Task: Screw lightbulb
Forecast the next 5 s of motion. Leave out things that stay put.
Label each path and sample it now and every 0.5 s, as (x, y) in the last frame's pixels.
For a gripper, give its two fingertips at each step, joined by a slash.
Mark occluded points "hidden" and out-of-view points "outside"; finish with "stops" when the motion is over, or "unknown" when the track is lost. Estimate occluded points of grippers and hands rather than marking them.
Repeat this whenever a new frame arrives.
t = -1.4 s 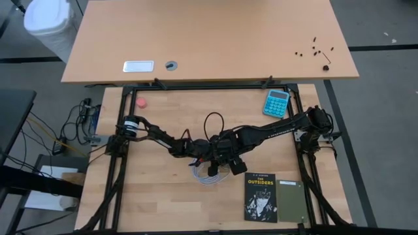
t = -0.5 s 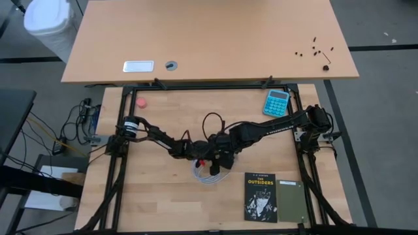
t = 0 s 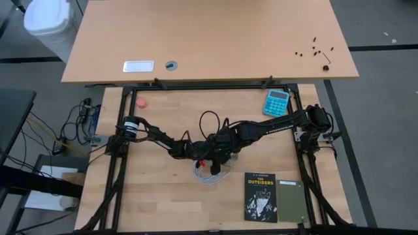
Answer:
robot's left gripper: (229, 150)/(231, 157) (230, 148)/(231, 155) (229, 148)/(231, 155) (229, 148)/(231, 155) (229, 148)/(231, 155) (230, 153)/(230, 161) (230, 158)/(229, 166) stops
robot's right gripper: (224, 153)/(233, 147) (223, 149)/(233, 144) (222, 149)/(233, 140) (221, 147)/(233, 136) (227, 149)/(229, 132) (249, 151)/(239, 140) (240, 158)/(230, 148) (236, 161)/(225, 153) (236, 163)/(223, 156) (234, 164)/(221, 158) (234, 166)/(221, 161)

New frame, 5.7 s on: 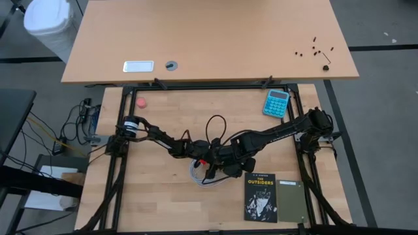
robot's right gripper: (232, 165)/(222, 160) (232, 166)/(222, 160) (230, 166)/(222, 157) (228, 166)/(223, 154) (226, 166)/(226, 154) (224, 166)/(228, 155) (221, 167)/(225, 152) (222, 161)/(226, 146) (222, 155)/(226, 141) (229, 143)/(234, 127) (238, 150)/(241, 134)

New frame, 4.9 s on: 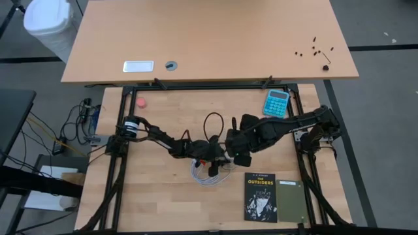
robot's right gripper: (237, 149)/(240, 133) (248, 155)/(250, 141) (251, 160)/(251, 145) (248, 160)/(250, 146) (246, 160)/(248, 146) (246, 158)/(247, 145) (247, 157)/(251, 144) (246, 168)/(252, 158) (238, 164)/(245, 154) stops

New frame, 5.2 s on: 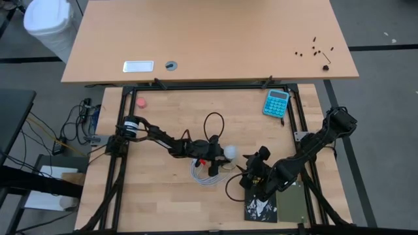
robot's right gripper: (237, 166)/(243, 156) (237, 166)/(243, 156) (234, 162)/(241, 151) (229, 163)/(234, 152) (229, 168)/(233, 157) (231, 163)/(236, 155) (228, 164)/(232, 155) (229, 177)/(232, 167) (228, 159)/(234, 150) (228, 172)/(232, 162) (229, 160)/(235, 152)

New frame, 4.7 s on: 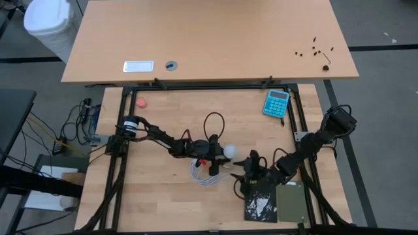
robot's right gripper: (230, 173)/(233, 163) (227, 161)/(232, 152) (230, 176)/(233, 166) (228, 160)/(233, 152) (230, 177)/(233, 167) (228, 159)/(233, 151) (230, 176)/(233, 166) (228, 159)/(233, 151) (228, 174)/(231, 165) (230, 163)/(234, 155) (234, 164)/(239, 152)

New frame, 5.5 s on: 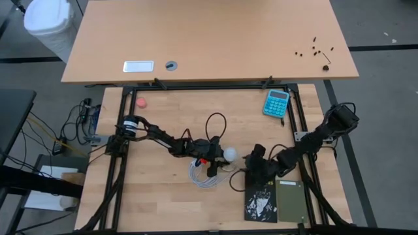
robot's right gripper: (239, 168)/(243, 157) (246, 168)/(246, 155) (250, 163)/(247, 151) (252, 164)/(250, 148) (248, 163)/(248, 146) (246, 163)/(246, 147) (245, 163)/(244, 147) (242, 162)/(239, 145) (234, 162)/(231, 145) (228, 164)/(222, 148) (230, 163)/(224, 152)

